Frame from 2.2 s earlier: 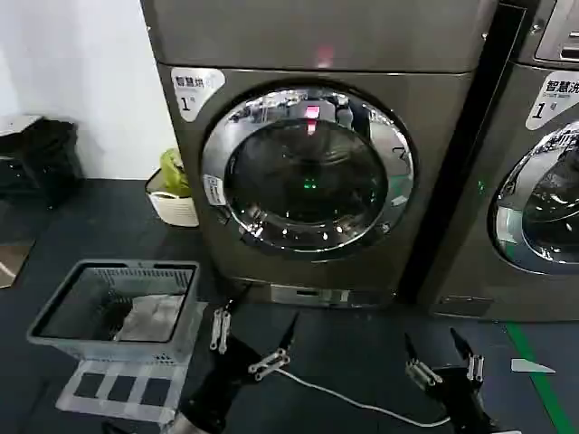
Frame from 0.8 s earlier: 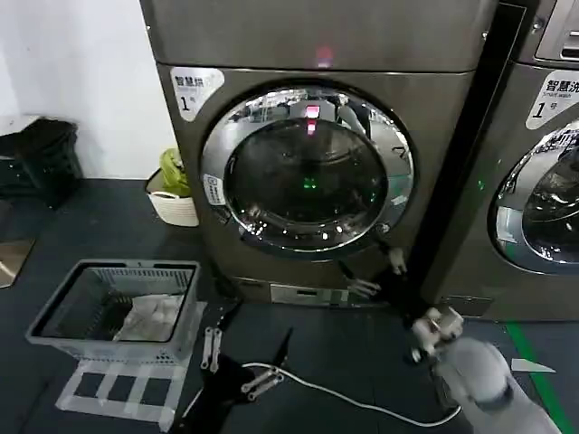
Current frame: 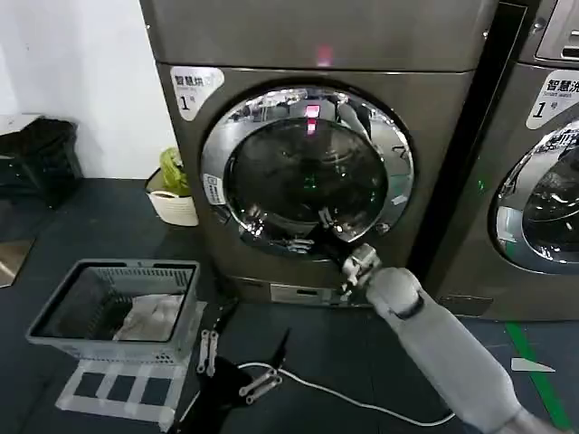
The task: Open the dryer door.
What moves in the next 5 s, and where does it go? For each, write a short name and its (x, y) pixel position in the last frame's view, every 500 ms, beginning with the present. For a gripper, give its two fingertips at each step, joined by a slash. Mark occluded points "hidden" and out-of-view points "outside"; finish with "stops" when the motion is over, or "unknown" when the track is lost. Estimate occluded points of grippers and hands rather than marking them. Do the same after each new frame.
round chrome and glass dryer door: (308, 171) (308, 171) (308, 171) (308, 171) (306, 172) (299, 180) (291, 199) (296, 222) (316, 235) (334, 246) (352, 257)
left gripper: (239, 300)/(289, 328) (237, 300)/(288, 328) (237, 300)/(288, 328) (236, 301)/(287, 329) (226, 302)/(278, 329) (180, 301)/(231, 323) (102, 295)/(156, 313) (109, 276)/(159, 295) (158, 271)/(203, 296) (208, 264)/(249, 297) (262, 259)/(298, 299)
right gripper: (270, 231)/(306, 195) (245, 221)/(278, 187) (223, 212)/(254, 183) (209, 209)/(238, 180) (200, 217)/(225, 183) (194, 246)/(215, 202) (201, 297)/(211, 238) (229, 342)/(235, 273) (295, 335)/(301, 273) (376, 320)/(391, 267) outside

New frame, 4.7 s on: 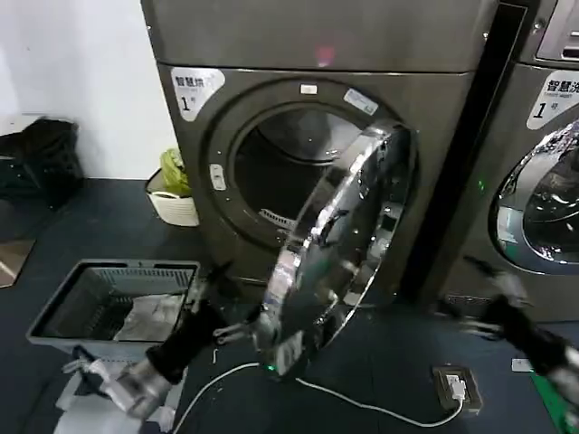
round chrome and glass dryer door: (337, 248) (362, 264) (404, 266) (458, 259) (512, 252) (511, 249) stops
left gripper: (232, 261)/(270, 299) (282, 257)/(317, 299) (346, 257)/(380, 301) (420, 260)/(452, 305) (493, 262)/(524, 309) (472, 272)/(502, 324) (389, 283)/(414, 337) (250, 301)/(251, 332) (168, 312)/(152, 327) (157, 308)/(141, 326) (146, 305)/(130, 326)

